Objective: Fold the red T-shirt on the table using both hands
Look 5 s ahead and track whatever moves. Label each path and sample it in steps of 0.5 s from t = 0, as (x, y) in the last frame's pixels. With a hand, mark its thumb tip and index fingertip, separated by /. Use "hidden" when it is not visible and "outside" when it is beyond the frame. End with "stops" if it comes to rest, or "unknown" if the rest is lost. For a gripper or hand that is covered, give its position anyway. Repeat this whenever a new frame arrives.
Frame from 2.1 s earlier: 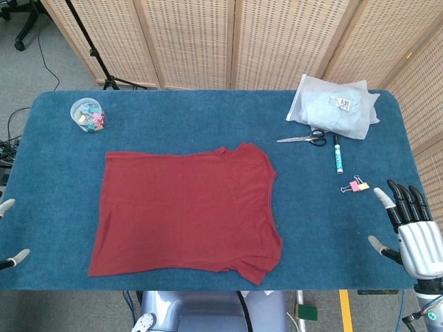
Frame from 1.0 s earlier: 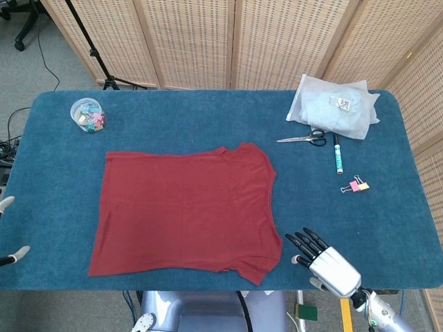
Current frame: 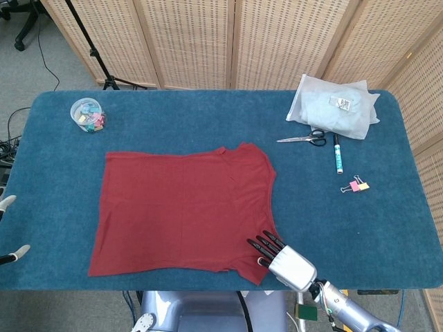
left robot hand: (30, 246)/(16, 196) (30, 245)/(16, 196) (45, 250)/(41, 203) (74, 261)/(85, 238) (86, 274)/(94, 255) (88, 278)/(97, 260) (92, 278)/(100, 261) (93, 277)/(101, 264) (93, 275)/(100, 265) (93, 273)/(97, 269) (93, 273)/(96, 270)
right robot hand: (273, 273)/(260, 263) (268, 270)/(257, 262) (265, 267)/(256, 262) (264, 265)/(257, 261) (265, 264)/(258, 261) (266, 262)/(260, 260) stops

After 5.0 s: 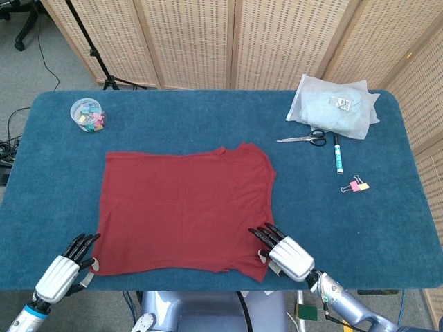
red T-shirt: (187, 212) (187, 217) (187, 237) (189, 249) (188, 246) (188, 230) (188, 215) (189, 210) stops
left robot hand: (93, 273)/(96, 270) (92, 283)/(95, 280) (88, 304)/(91, 301) (84, 311)/(87, 309) (83, 299)/(86, 296) (81, 255)/(84, 252) (87, 205)/(89, 202) (96, 187)/(97, 183) (101, 192)/(103, 171) (95, 206)/(101, 163) (84, 228)/(95, 184)
right robot hand: (269, 264)/(264, 261) (270, 280)/(265, 279) (274, 304)/(268, 303) (281, 318)/(274, 318) (281, 303)/(274, 303) (275, 249)/(268, 248) (270, 203)/(265, 201) (269, 186)/(264, 183) (270, 187)/(264, 165) (282, 198)/(274, 153) (310, 217)/(303, 168)

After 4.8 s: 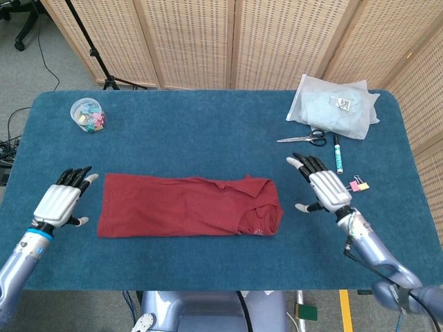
red T-shirt: (189, 206) (189, 206) (189, 206) (189, 206) (189, 206) (189, 206) (189, 206) (188, 206) (173, 201) (135, 194) (117, 190)
left robot hand: (88, 219)/(98, 175) (79, 241)/(92, 199) (87, 230)/(97, 187) (98, 196)/(105, 169) (104, 183)/(108, 165) (111, 186)/(114, 174) (111, 186)/(113, 179) (109, 184)/(111, 177) (90, 179)/(92, 172) (48, 172)/(49, 165) (36, 169)/(37, 161)
right robot hand: (296, 205)/(287, 159) (330, 234)/(326, 183) (340, 239)/(338, 187) (338, 239)/(338, 188) (338, 239)/(336, 188) (338, 239)/(336, 188) (338, 240)/(336, 188) stops

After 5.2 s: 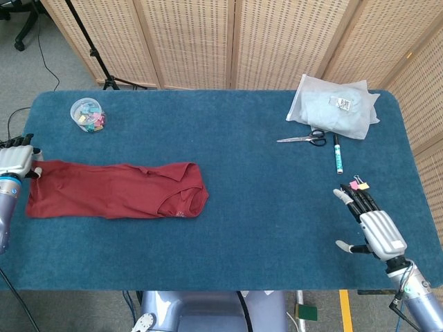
red T-shirt: (116, 190) (128, 191) (144, 191) (155, 190) stops
left robot hand: (40, 168)/(42, 160) (80, 168)/(83, 160) (117, 165)/(120, 156) (151, 164)/(155, 157) (170, 167)/(174, 160) (185, 174)/(192, 143) (153, 167)/(156, 126) (127, 167)/(133, 134) (124, 168)/(132, 143) (131, 165)/(139, 145) (135, 165)/(144, 147)

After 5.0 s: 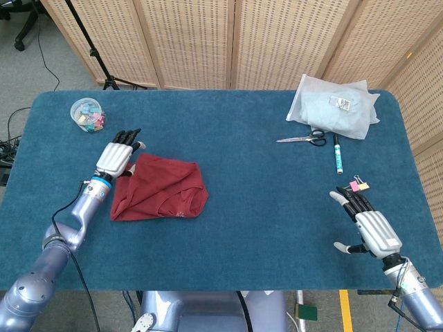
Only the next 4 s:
left robot hand: (135, 165)/(144, 147) (136, 166)/(145, 154) (137, 163)/(143, 157) (139, 161)/(145, 156) (152, 173)/(161, 168) (170, 191)/(179, 187) (177, 206)/(186, 203) (179, 215)/(189, 212) (172, 213)/(201, 193)

